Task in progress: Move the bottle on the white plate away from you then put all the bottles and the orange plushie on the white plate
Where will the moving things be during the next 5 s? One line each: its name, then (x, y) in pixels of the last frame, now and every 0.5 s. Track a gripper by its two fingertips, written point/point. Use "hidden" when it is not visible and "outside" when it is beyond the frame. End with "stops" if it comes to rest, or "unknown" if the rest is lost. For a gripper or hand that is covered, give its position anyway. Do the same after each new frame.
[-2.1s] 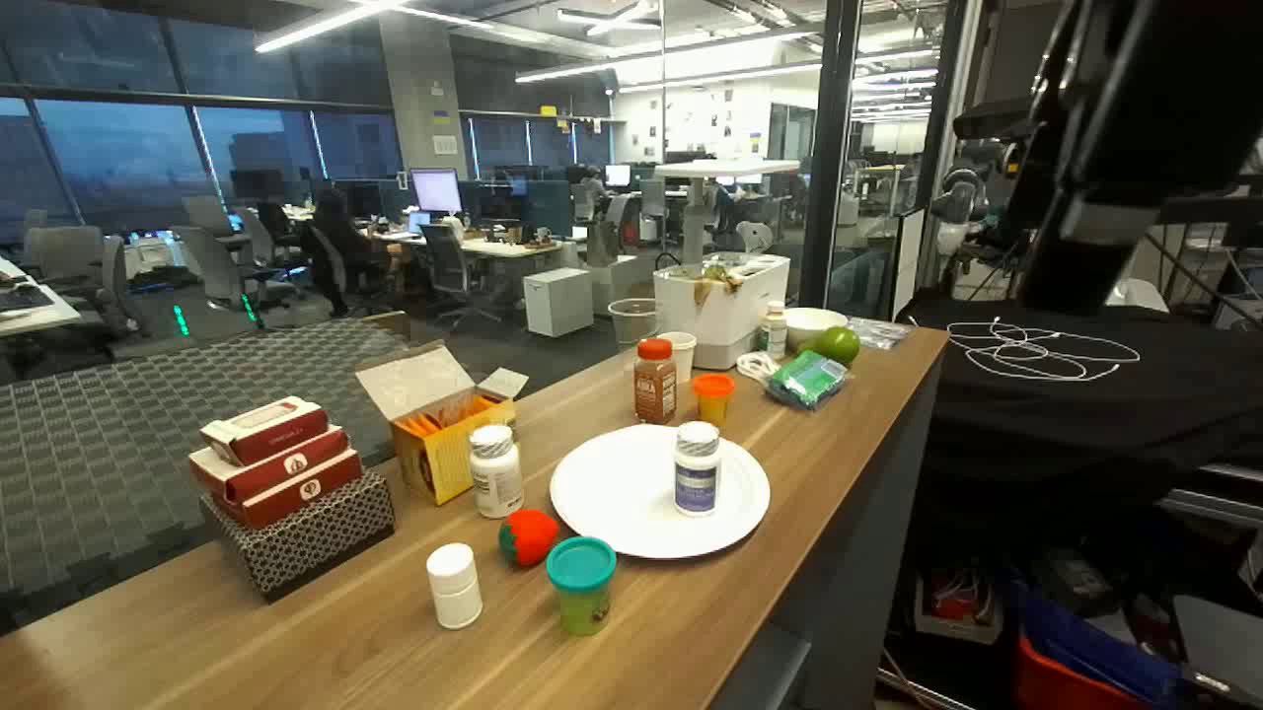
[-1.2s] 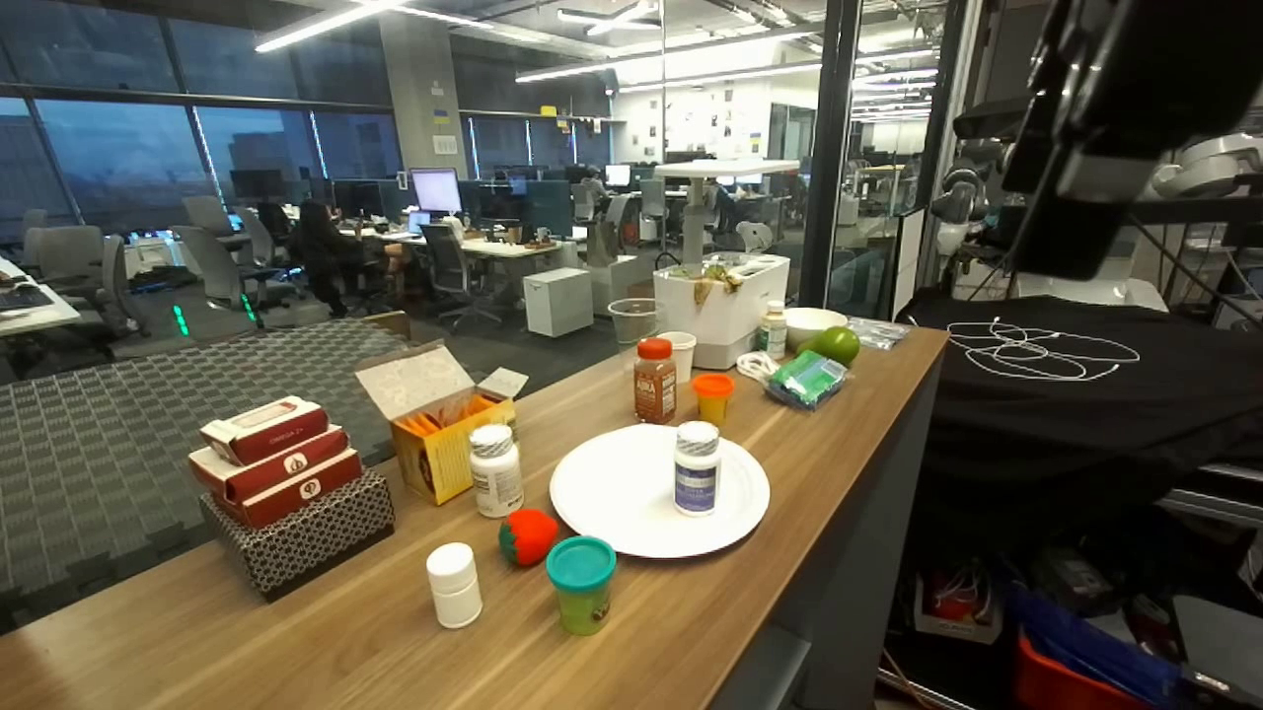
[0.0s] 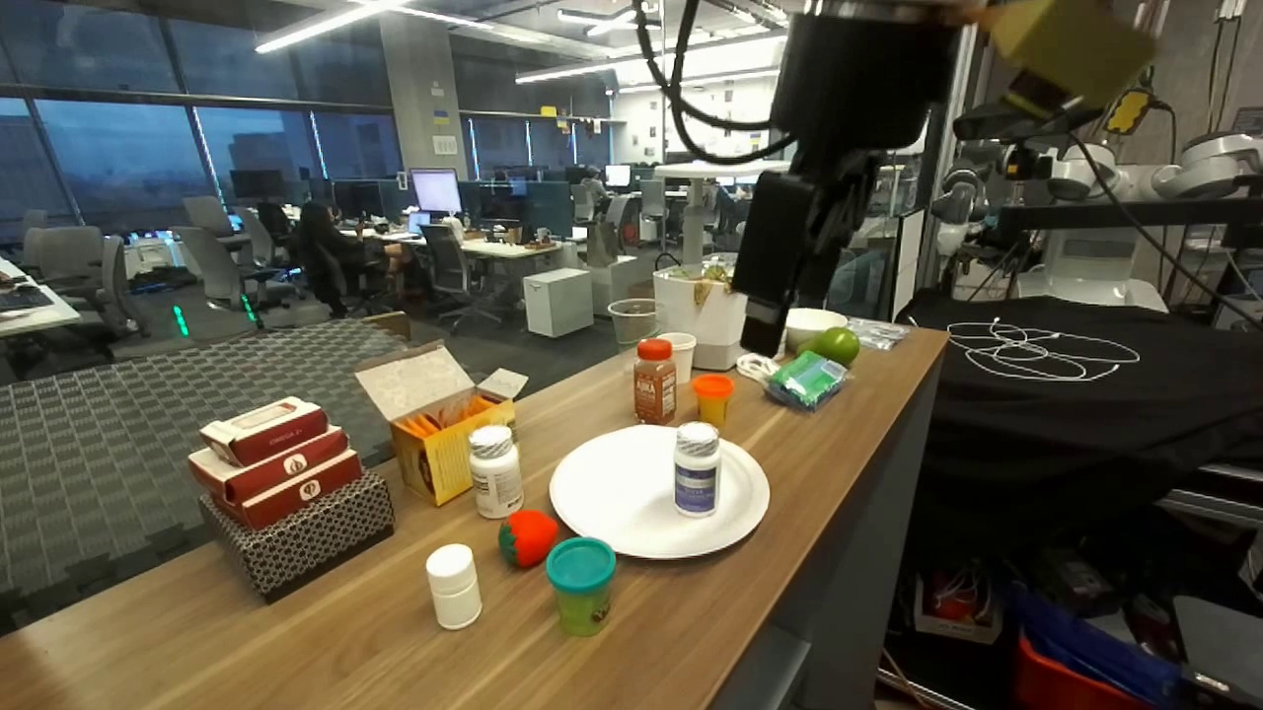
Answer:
white bottle with blue label: (695, 469) (695, 469) (695, 469) (695, 469) (695, 469) (695, 469) (695, 469) (684, 454) (673, 438) (656, 429) (645, 426)
gripper: (806, 294)/(760, 346) (764, 364)/(716, 416) (745, 388)/(694, 436) (733, 422)/(680, 468) (716, 412)/(664, 453) (718, 428)/(667, 469) (717, 443)/(686, 470) (709, 436)/(683, 458) (692, 412)/(667, 434) (672, 407)/(647, 427) (662, 397)/(631, 420)

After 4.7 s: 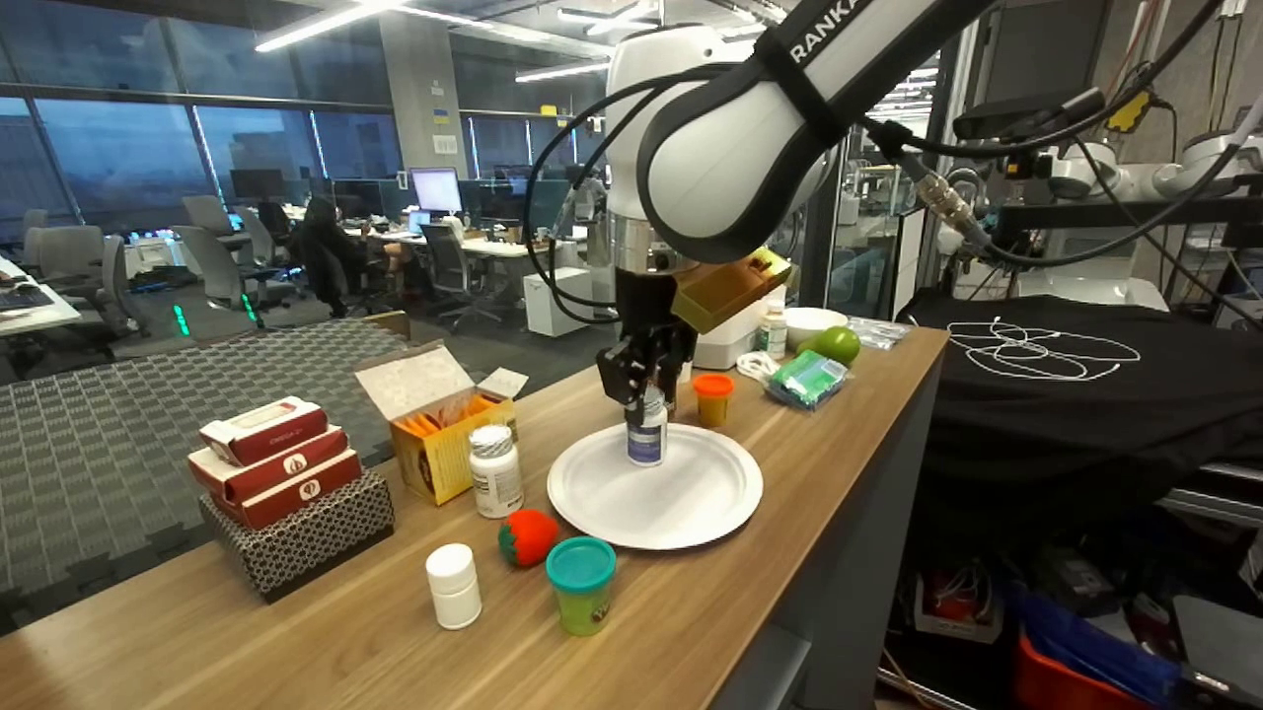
spice bottle with red cap: (655, 381) (655, 381) (655, 381) (655, 381) (655, 381) (655, 381) (655, 381) (655, 381) (655, 369) (624, 347) (580, 373)
gripper: (664, 401)/(636, 423) (666, 385)/(623, 415) (662, 295)/(610, 322) (670, 277)/(621, 305) (673, 285)/(626, 314) (674, 331)/(641, 358) (670, 347)/(639, 373) (658, 349)/(641, 363) (662, 344)/(645, 357) (631, 300)/(612, 312) (577, 333)/(557, 349)

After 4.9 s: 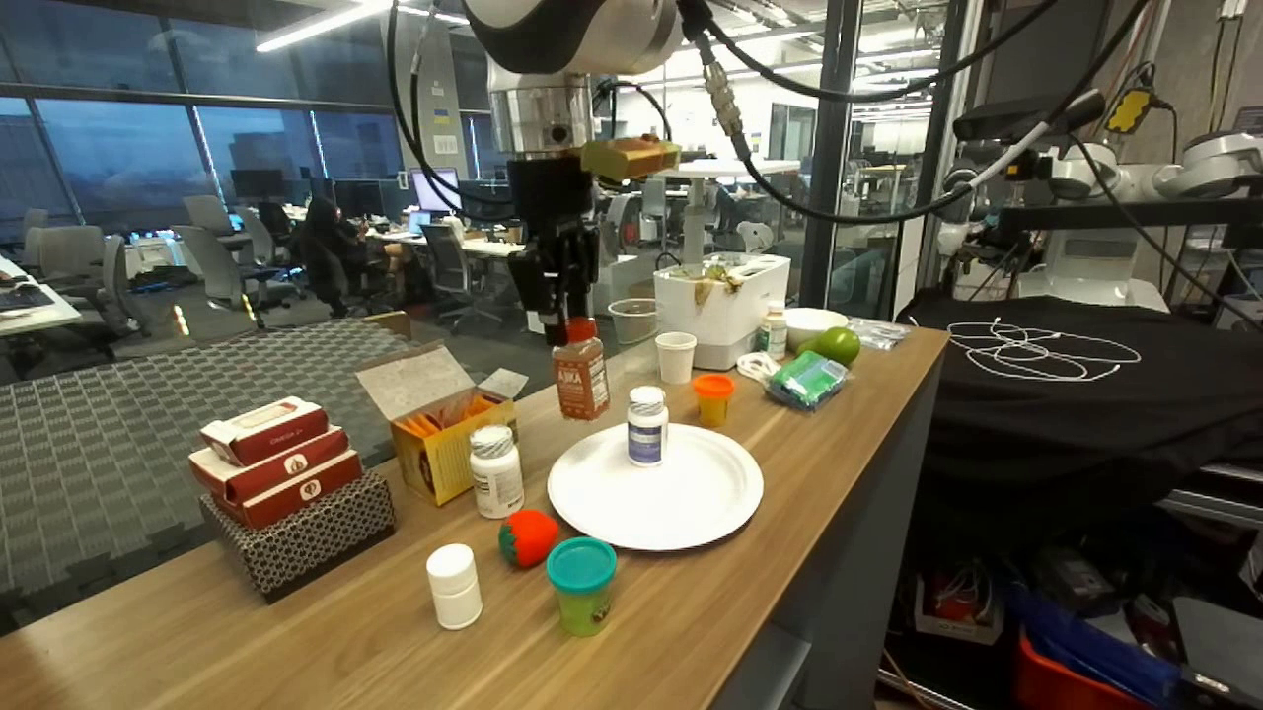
spice bottle with red cap: (580, 369) (578, 402) (593, 423) (599, 435) stops
white bottle with pale label: (495, 471) (495, 471) (495, 471) (495, 471) (495, 471) (495, 471) (495, 471) (495, 471) (495, 471) (492, 466) (509, 436)
gripper: (582, 326)/(562, 342) (576, 361)/(557, 379) (590, 377)/(573, 395) (596, 392)/(580, 409) (591, 393)/(573, 412) (588, 383)/(563, 412) (563, 386)/(538, 418) (527, 412)/(498, 454) (519, 428)/(494, 466) (504, 434)/(489, 455) (518, 412)/(503, 433)

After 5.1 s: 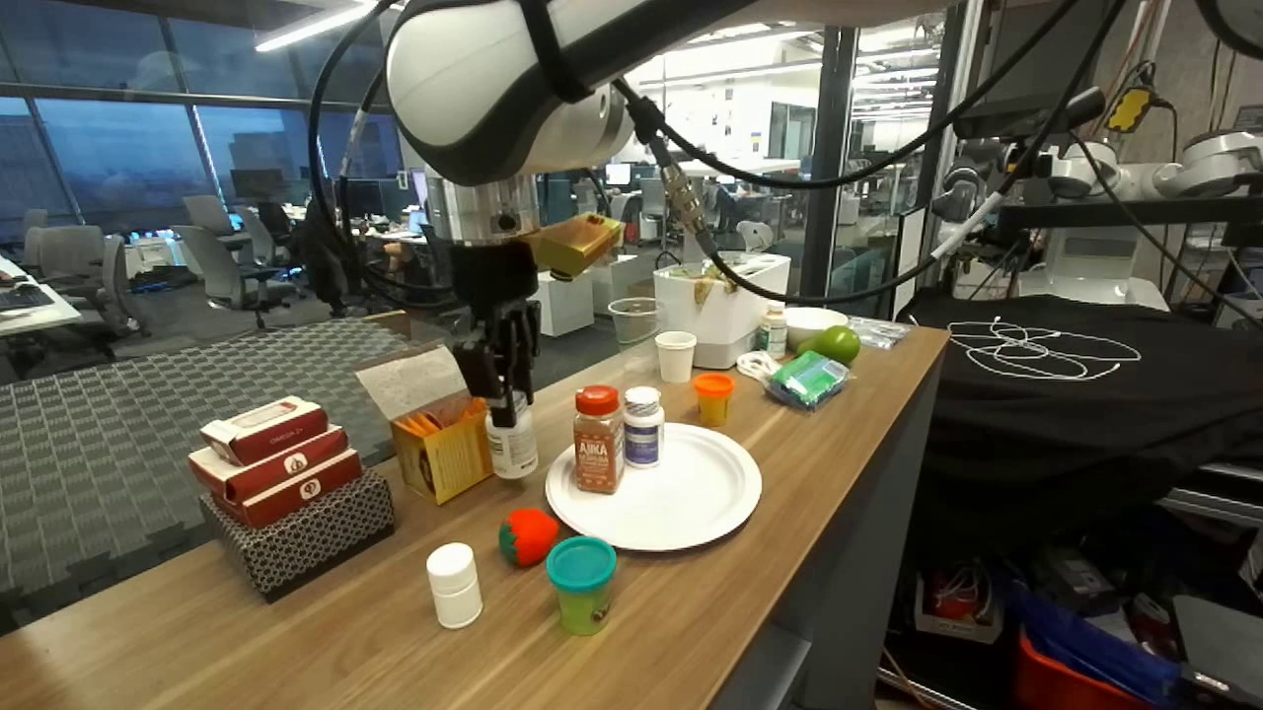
white bottle with pale label: (511, 432) (526, 386) (575, 379) (627, 376) (679, 373) (687, 415) (693, 438) stops
gripper: (523, 406)/(507, 426) (540, 357)/(524, 376) (580, 270)/(561, 287) (669, 284)/(649, 301) (693, 345)/(675, 362) (699, 392)/(682, 410) (708, 411)/(691, 429) (715, 410)/(690, 436) (702, 377)/(668, 411) (652, 318)/(613, 360) (581, 354)/(539, 412)

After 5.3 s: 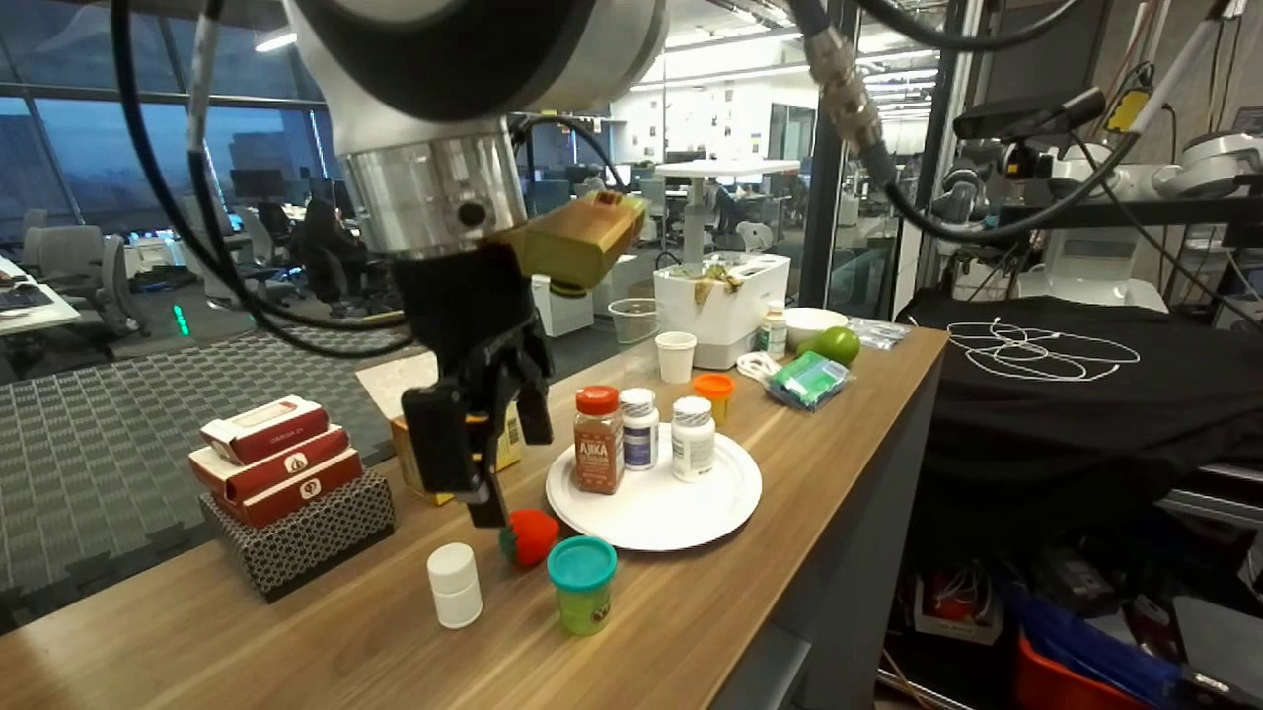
small plain white bottle: (454, 586) (454, 586) (454, 586) (448, 573) (442, 558) (451, 453) (531, 364) (611, 362) (655, 388) (660, 422) (661, 442)
gripper: (539, 439)/(496, 514) (488, 518)/(444, 602) (468, 523)/(425, 603) (462, 544)/(433, 597) (448, 543)/(431, 573) (446, 422)/(428, 445) (532, 340)/(518, 358) (623, 331)/(610, 348) (659, 370)/(646, 387) (662, 408)/(650, 424) (663, 424)/(651, 441)

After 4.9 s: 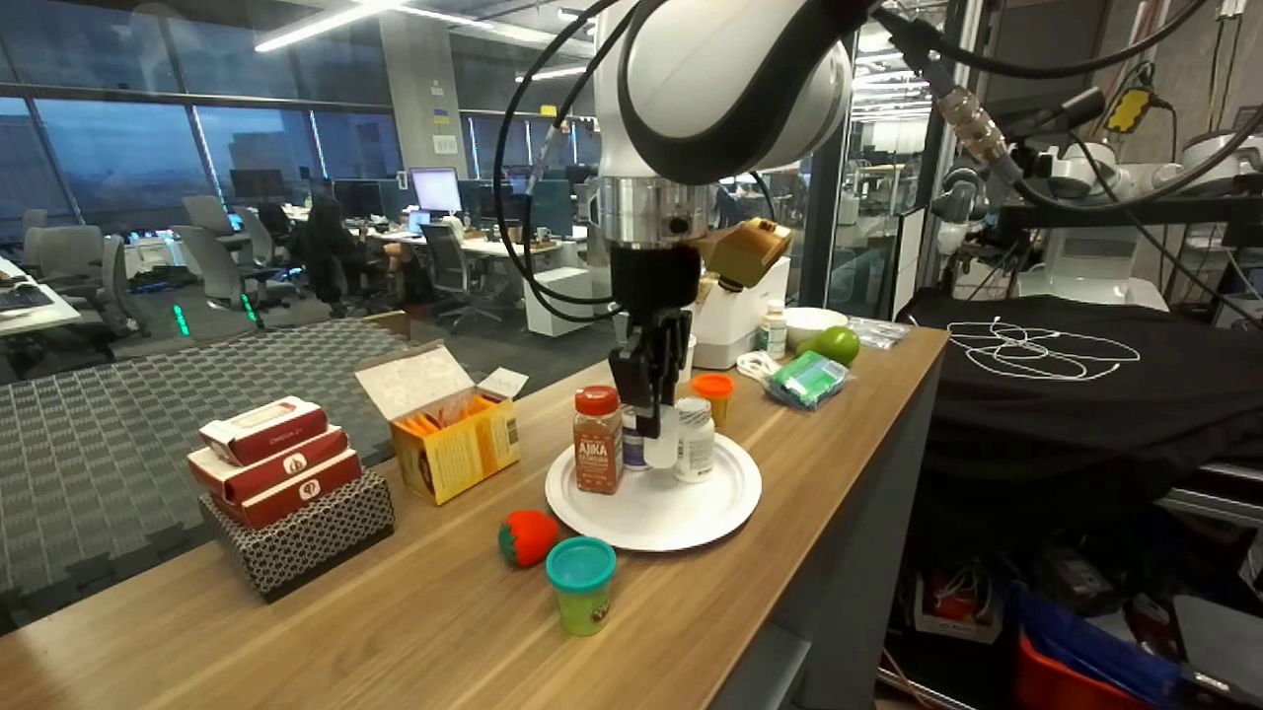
small plain white bottle: (659, 436) (666, 459) (667, 471) stops
gripper: (662, 419)/(650, 435) (666, 442)/(654, 460) (667, 455)/(655, 473) (667, 432)/(639, 472) (647, 408)/(615, 450) (640, 371)/(605, 408) (706, 325)/(661, 348) (748, 344)/(698, 365) (749, 376)/(699, 399) (737, 389)/(700, 406) (727, 386)/(699, 399)

